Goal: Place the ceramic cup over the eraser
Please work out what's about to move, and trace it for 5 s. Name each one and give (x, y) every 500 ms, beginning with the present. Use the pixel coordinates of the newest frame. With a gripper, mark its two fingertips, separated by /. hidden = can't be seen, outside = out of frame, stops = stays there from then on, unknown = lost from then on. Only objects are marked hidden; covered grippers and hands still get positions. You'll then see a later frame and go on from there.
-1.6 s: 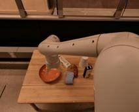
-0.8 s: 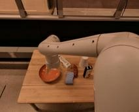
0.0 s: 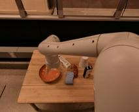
robot's right gripper: (48, 74)/(62, 72) (48, 74)/(62, 72) (55, 61)/(68, 60) (58, 57)/(71, 56) (61, 63)/(73, 61) (69, 58)/(80, 56) (76, 54)/(88, 53) (77, 56)/(88, 55) (81, 57)/(92, 56) (81, 57)/(92, 57) (79, 60)/(90, 61)

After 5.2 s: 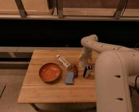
white ceramic cup: (84, 61) (85, 61) (86, 56) (87, 53) (89, 60) (88, 60) (89, 61) (90, 62) (91, 63) (91, 65) (91, 66)
robot's right gripper: (80, 60)/(89, 61) (84, 60)/(86, 60) (85, 53)/(86, 53) (87, 50)/(88, 50) (90, 57)/(91, 57) (89, 57)/(90, 57) (91, 58)/(92, 59) (92, 59)/(93, 60) (93, 61)/(94, 62) (94, 63)/(95, 63) (93, 64)/(94, 64)

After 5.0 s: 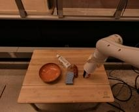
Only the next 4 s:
white ceramic cup: (91, 66) (90, 69) (90, 72) (88, 72) (87, 72) (87, 72) stops
robot's right gripper: (93, 64)/(94, 64) (91, 67)/(92, 67) (91, 69)/(92, 70) (89, 69)/(90, 70) (88, 68)/(89, 68) (88, 69)/(89, 70) (87, 69)/(91, 70) (83, 68)/(95, 71) (82, 67)/(96, 72)

